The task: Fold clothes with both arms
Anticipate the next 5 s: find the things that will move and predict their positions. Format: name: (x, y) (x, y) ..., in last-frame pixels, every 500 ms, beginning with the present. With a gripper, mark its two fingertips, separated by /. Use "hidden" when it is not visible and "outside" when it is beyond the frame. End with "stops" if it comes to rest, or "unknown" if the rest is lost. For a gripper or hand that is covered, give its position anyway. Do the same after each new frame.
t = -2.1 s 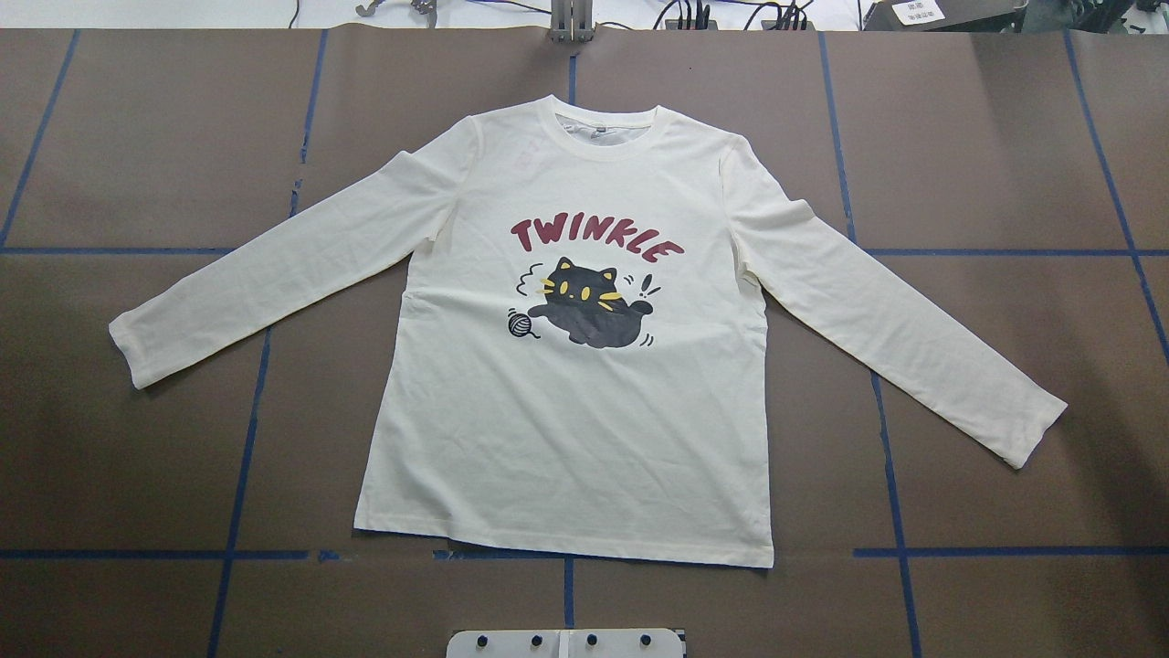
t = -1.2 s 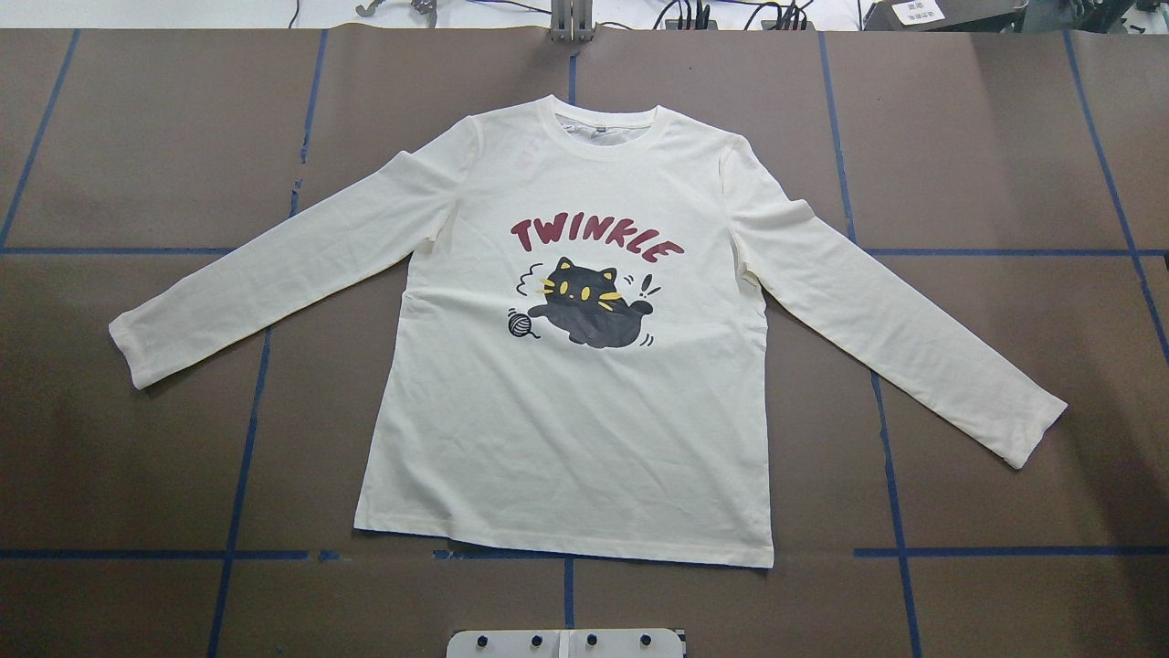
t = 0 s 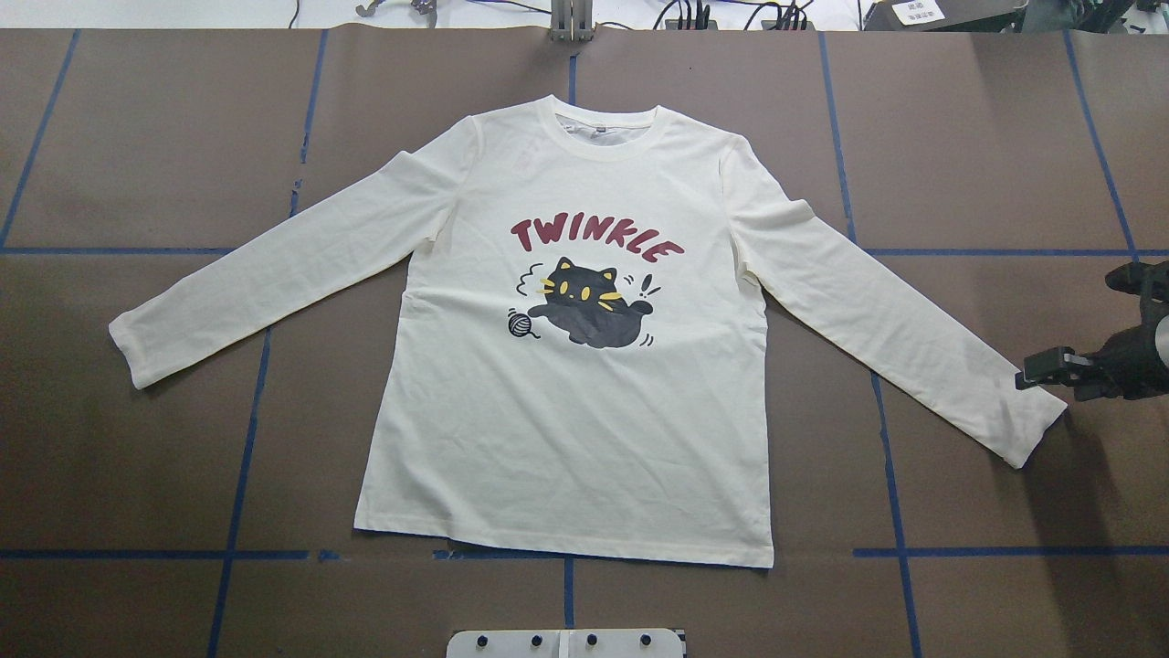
white long-sleeve cat shirt: (581, 333) (581, 333) (581, 333) (576, 332) (561, 330) (551, 333) stops
robot's left gripper: outside outside outside outside outside outside outside outside/(44, 220) (102, 296)/(165, 296) (107, 321)/(163, 321) (105, 325)/(152, 325)
robot's right gripper: (1018, 384)/(1074, 395) (1037, 400)/(1080, 408) (1047, 405)/(1060, 407) (1019, 389)/(1020, 389) (806, 273)/(806, 273) (519, 186)/(520, 187) (394, 253)/(396, 253) (333, 206)/(388, 228) (563, 148)/(627, 183) (774, 141)/(836, 166) (812, 150)/(875, 174)

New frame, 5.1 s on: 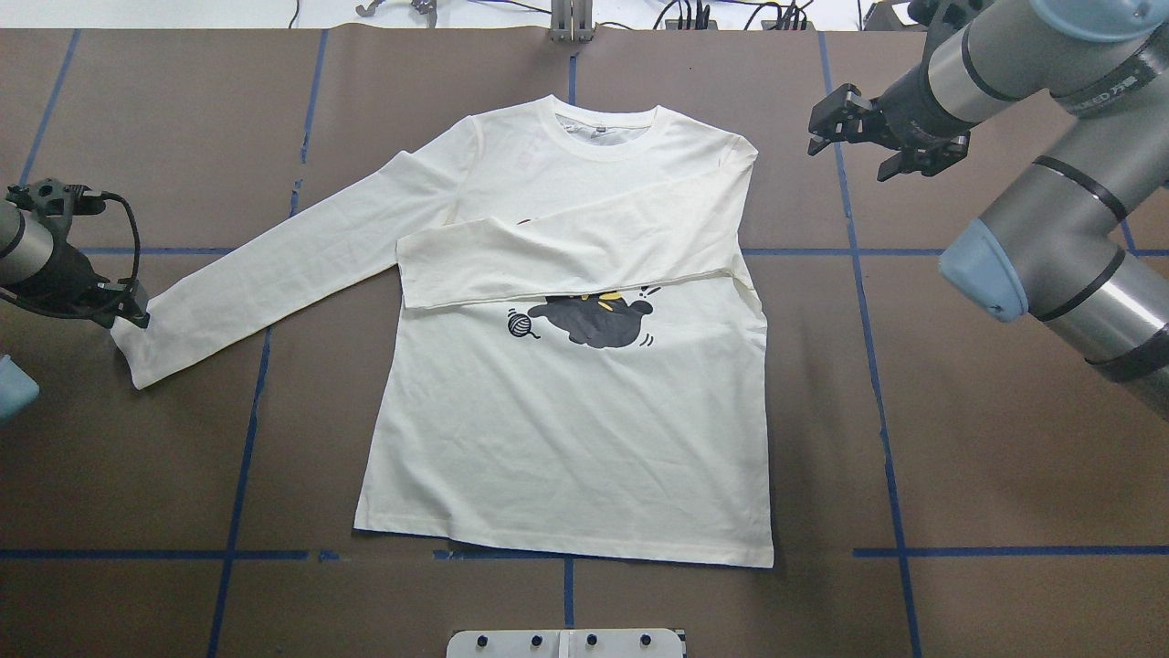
white long-sleeve cat shirt: (544, 336) (554, 337) (563, 338) (571, 338) stops
robot's left gripper: (108, 325)/(150, 325) (147, 310)/(149, 310) (287, 230)/(288, 230) (586, 188)/(587, 188) (725, 235)/(737, 230) (716, 238)/(769, 216) (580, 255)/(635, 230) (539, 265)/(590, 236) (530, 252)/(581, 222) (513, 254)/(564, 225) (486, 258)/(537, 228)
robot's right gripper: (813, 151)/(876, 175) (820, 156)/(884, 179) (900, 165)/(969, 185) (1003, 177)/(1074, 190) (1025, 181)/(1097, 194) (961, 212)/(1030, 228) (772, 340)/(833, 370) (704, 473)/(761, 509) (720, 496)/(776, 535) (727, 499)/(784, 539) (732, 515)/(787, 554)

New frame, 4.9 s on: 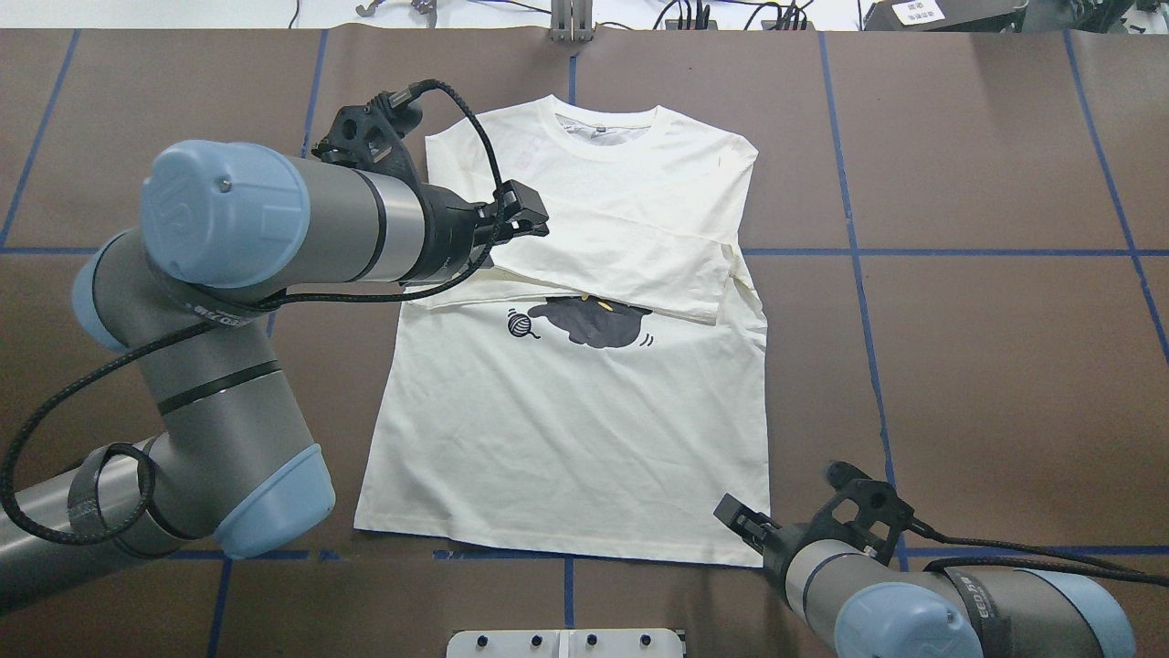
white long-sleeve cat shirt: (577, 342) (577, 342) (577, 342) (577, 342) (586, 350) (595, 358) (601, 364) stops
robot's left gripper: (491, 256)/(541, 226) (480, 262)/(530, 233) (478, 262)/(527, 233) (476, 263)/(526, 234) (475, 265)/(524, 235) (453, 397)/(504, 367) (397, 541)/(450, 518) (367, 568)/(415, 548) (385, 560)/(422, 547) (390, 558)/(426, 545) (379, 562)/(423, 545)
robot's right gripper: (731, 511)/(787, 550) (733, 529)/(785, 565) (738, 540)/(780, 569) (746, 545)/(774, 564) (762, 554)/(763, 555) (793, 565)/(794, 566) (807, 582)/(809, 583) stops

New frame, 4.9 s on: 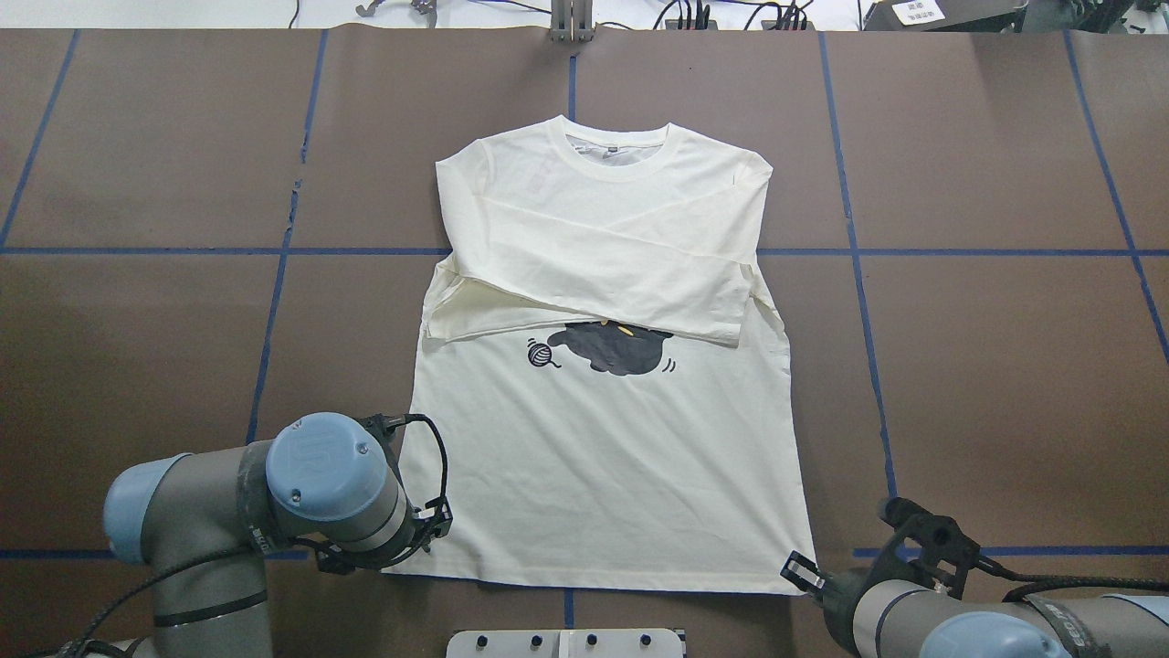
white long-sleeve cat shirt: (601, 366) (599, 369) (595, 374) (595, 377) (595, 377) (596, 377) (598, 378) (601, 383) (598, 385) (596, 322) (607, 279)
robot's left gripper: (381, 562)/(425, 545) (377, 568)/(415, 553) (365, 583)/(405, 567) (374, 582)/(399, 572) (369, 582)/(399, 571) (367, 588)/(402, 575) (389, 585)/(393, 583) (405, 590)/(406, 589) (393, 569)/(394, 568) (399, 372)/(400, 371) (414, 252)/(414, 252)
robot's right gripper: (807, 581)/(809, 582) (807, 581)/(808, 582) (809, 579)/(811, 580) (812, 578)/(814, 579) (814, 577)/(816, 578) (817, 577)/(818, 578) (817, 577)/(818, 578) (812, 579)/(814, 580) (805, 539)/(807, 541) (769, 377)/(770, 378) (785, 225)/(786, 226)

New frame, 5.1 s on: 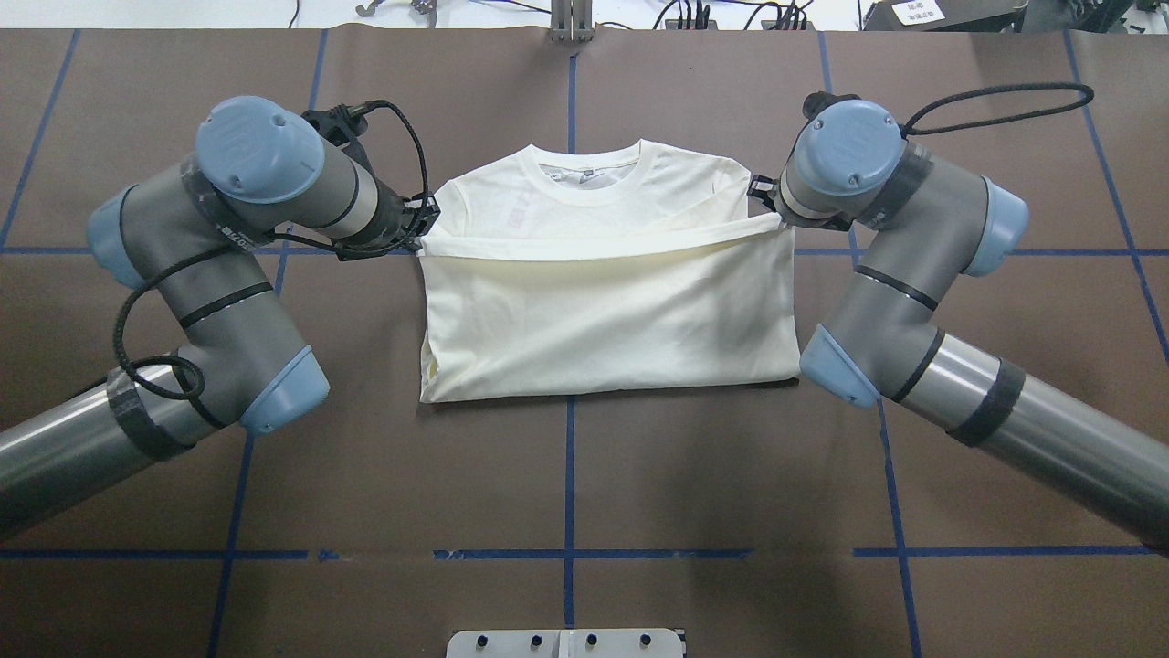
white long-sleeve cat shirt: (608, 274) (610, 255) (606, 250) (606, 250) (606, 250) (606, 250) (606, 250) (606, 250) (606, 250) (623, 287) (655, 358)
robot's left gripper: (416, 245)/(416, 245) (428, 204)/(428, 203) (418, 177)/(418, 177) (408, 177)/(410, 176) (400, 179)/(418, 170) (390, 181)/(410, 171) (390, 178)/(410, 167) (390, 171)/(411, 161) (392, 171)/(412, 161) (394, 171)/(414, 160) (404, 172)/(425, 161)
robot's right gripper: (788, 216)/(789, 217) (788, 177)/(790, 178) (770, 148)/(771, 148) (768, 157)/(769, 157) (750, 163)/(768, 171) (764, 239)/(798, 261) (768, 267)/(807, 299) (768, 288)/(806, 321) (776, 291)/(814, 324) (785, 310)/(798, 321) (785, 415)/(786, 416)

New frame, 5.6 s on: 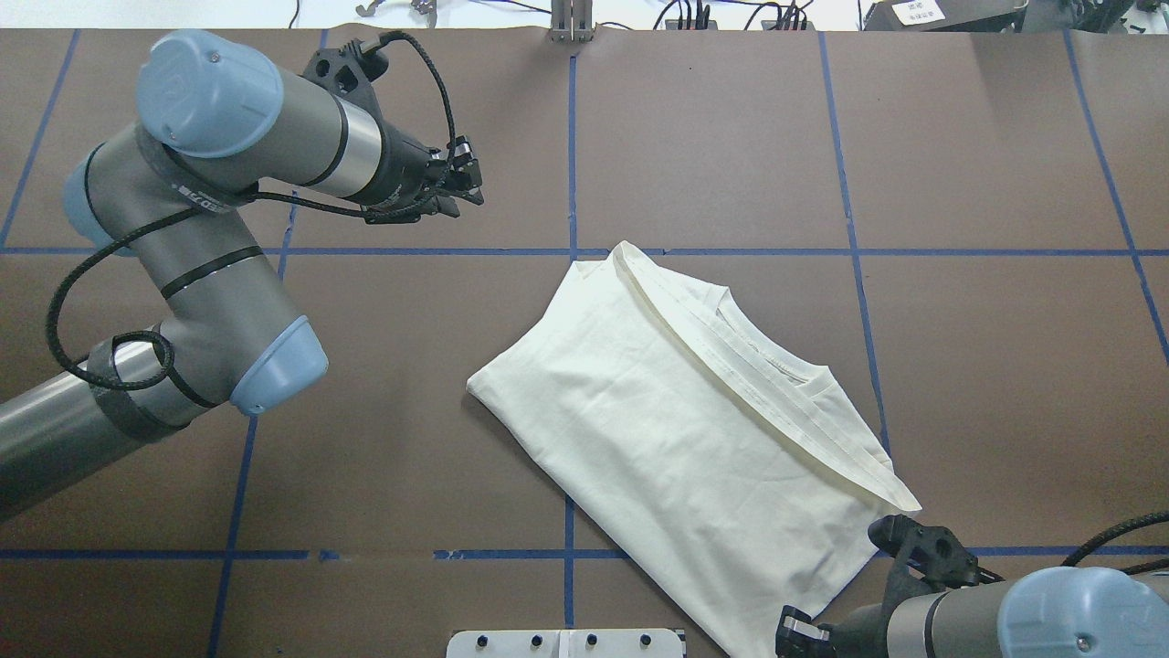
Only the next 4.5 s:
white long-sleeve cat shirt: (694, 444) (694, 444) (694, 444) (694, 444) (694, 444) (692, 443) (651, 415) (594, 364) (557, 313) (557, 313)
robot's left gripper: (458, 211)/(480, 199) (474, 314)/(511, 292) (450, 385)/(507, 352) (458, 405)/(508, 376) (473, 399)/(509, 378) (480, 381)/(486, 377) (458, 338)/(460, 337) (437, 185)/(439, 184) (450, 142)/(462, 134) (407, 184)/(436, 164)
robot's right gripper: (784, 654)/outside (764, 471)/(827, 524) (792, 273)/(850, 322) (806, 229)/(865, 274) (805, 226)/(864, 271) (805, 226)/(863, 271) (798, 227)/(857, 272) (753, 230)/(812, 273) (688, 267)/(749, 306) (644, 323)/(707, 354)

